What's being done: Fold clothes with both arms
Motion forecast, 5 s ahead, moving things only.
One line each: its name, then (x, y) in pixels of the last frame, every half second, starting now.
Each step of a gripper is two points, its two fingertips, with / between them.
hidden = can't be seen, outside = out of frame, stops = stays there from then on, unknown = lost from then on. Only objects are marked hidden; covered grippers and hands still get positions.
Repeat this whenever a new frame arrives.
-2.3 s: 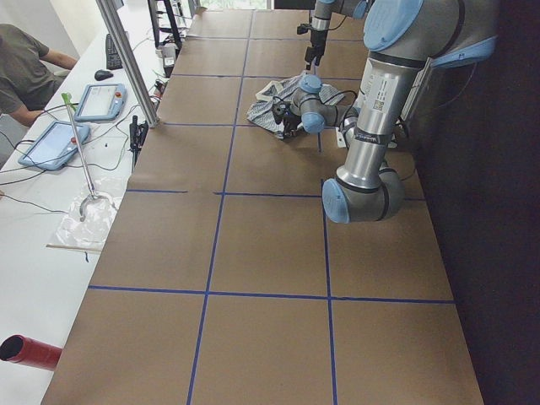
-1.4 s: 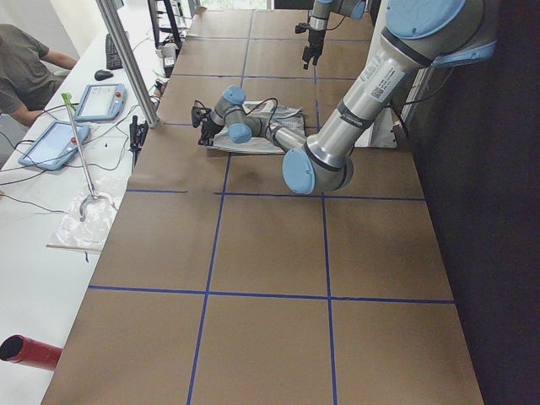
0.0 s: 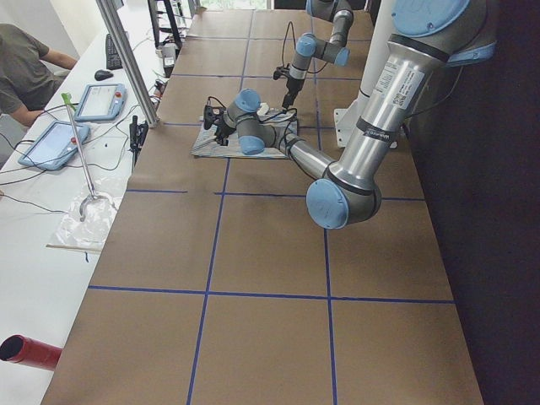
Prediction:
robot's left gripper: (217, 141)/(217, 136) (217, 141)/(217, 135) (218, 139)/(218, 134) (218, 140)/(218, 134) (227, 137)/(226, 132) (273, 140)/(271, 134) (292, 154)/(289, 146) (300, 157)/(297, 150) (301, 155)/(300, 153) (301, 147)/(301, 147) (302, 123)/(302, 123)
robot's right gripper: (285, 115)/(291, 108) (286, 119)/(293, 113) (289, 120)/(295, 115) (292, 119)/(293, 119) (292, 115)/(293, 115) (293, 112)/(293, 112) (293, 111)/(293, 111) (293, 111)/(293, 111) (293, 111)/(293, 110) (295, 108)/(295, 108) (299, 94)/(299, 94)

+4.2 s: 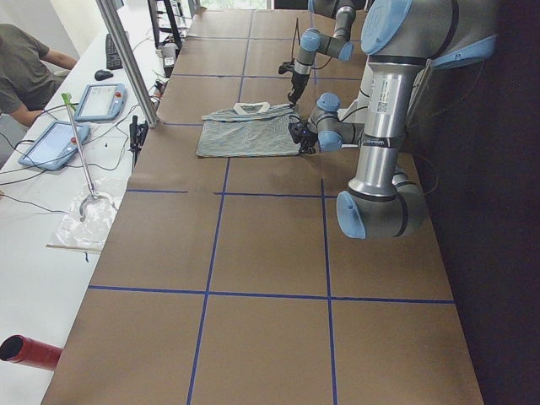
robot's left gripper: (301, 153)/(301, 153) (303, 134)/(303, 134) (289, 121)/(289, 121) (256, 125)/(256, 125) (230, 138)/(230, 137) (208, 144)/(207, 140) (213, 135)/(212, 130) (225, 129)/(225, 129) stops
robot's right gripper: (293, 110)/(293, 110) (299, 101)/(300, 101) (285, 92)/(286, 91) (255, 95)/(255, 95) (236, 104)/(236, 103) (213, 105)/(220, 101) (208, 99)/(219, 93) (227, 106)/(233, 103) (234, 110)/(234, 110) (234, 111)/(234, 111) (220, 111)/(220, 111)

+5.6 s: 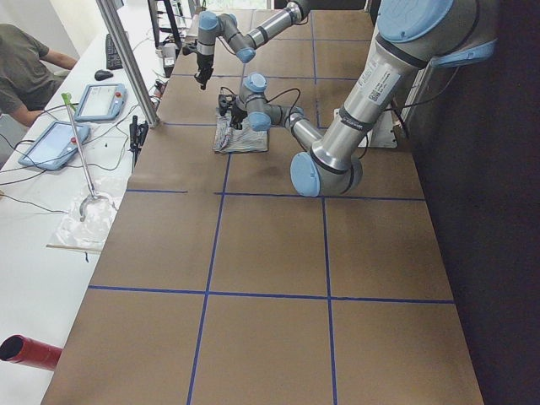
robot's left gripper: (232, 128)/(232, 127) (236, 130)/(236, 129) (220, 130)/(220, 129) (187, 130)/(187, 130) (174, 164)/(174, 164) (169, 204)/(169, 204) (193, 243)/(204, 223) (222, 275)/(234, 248) (225, 278)/(236, 251) (218, 271)/(230, 245) (219, 277)/(231, 250)
robot's right gripper: (205, 94)/(205, 94) (207, 80)/(207, 80) (213, 78)/(213, 78) (219, 75)/(219, 75) (226, 53)/(226, 53) (242, 26)/(243, 21) (260, 14)/(261, 8) (269, 15)/(268, 9) stops

